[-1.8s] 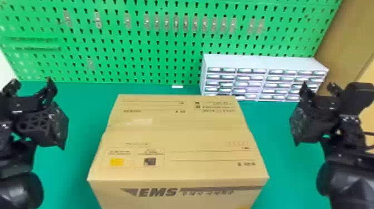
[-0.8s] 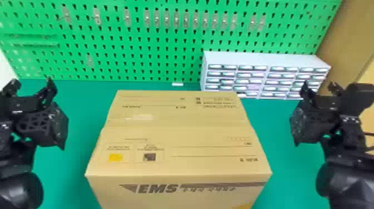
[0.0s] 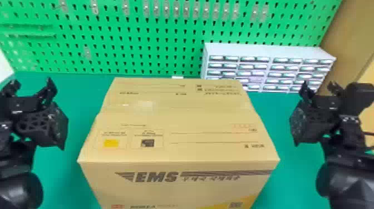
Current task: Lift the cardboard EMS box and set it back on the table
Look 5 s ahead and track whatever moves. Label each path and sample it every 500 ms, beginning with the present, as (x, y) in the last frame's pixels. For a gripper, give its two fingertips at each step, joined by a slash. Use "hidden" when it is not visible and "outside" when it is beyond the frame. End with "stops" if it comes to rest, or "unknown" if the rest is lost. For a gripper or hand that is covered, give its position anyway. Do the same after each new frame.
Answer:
cardboard EMS box: (178, 147) (178, 144) (178, 143) (178, 143) (178, 143) (179, 143) (181, 142) (180, 142) (178, 141) (177, 137) (174, 127)
left gripper: (15, 81)/(49, 78) (15, 81)/(49, 79) (18, 86)/(51, 83) (26, 91)/(57, 88) (37, 91)/(68, 90) (59, 87)/(88, 88) (71, 85)/(100, 86) (72, 85)/(101, 86) (71, 84)/(99, 85) (68, 80)/(97, 81) (60, 68)/(91, 69)
right gripper: (306, 81)/(331, 82) (305, 81)/(331, 83) (299, 87)/(325, 89) (291, 94)/(315, 96) (281, 94)/(305, 96) (268, 92)/(291, 92) (261, 90)/(283, 90) (258, 90)/(281, 90) (256, 89)/(278, 89) (254, 84)/(277, 83) (254, 71)/(277, 71)

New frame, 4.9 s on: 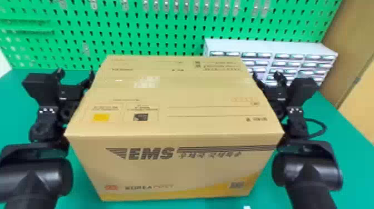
cardboard EMS box: (175, 127) (173, 126) (171, 125) (169, 124) (169, 124) (171, 128) (171, 135) (171, 141) stops
left gripper: (61, 69)/(92, 70) (57, 65)/(88, 67) (54, 62)/(85, 63) (51, 59)/(83, 60) (52, 60)/(84, 61) (55, 63)/(86, 64) (59, 76)/(89, 77) (61, 87)/(89, 87) (47, 90)/(77, 89) (34, 92)/(65, 90) (19, 92)/(51, 90)
right gripper: (254, 72)/(278, 72) (253, 69)/(277, 68) (253, 65)/(276, 65) (252, 63)/(275, 62) (252, 63)/(275, 62) (251, 69)/(273, 68) (249, 81)/(270, 80) (251, 90)/(272, 90) (268, 93)/(291, 93) (285, 96)/(309, 96) (302, 99)/(328, 100)

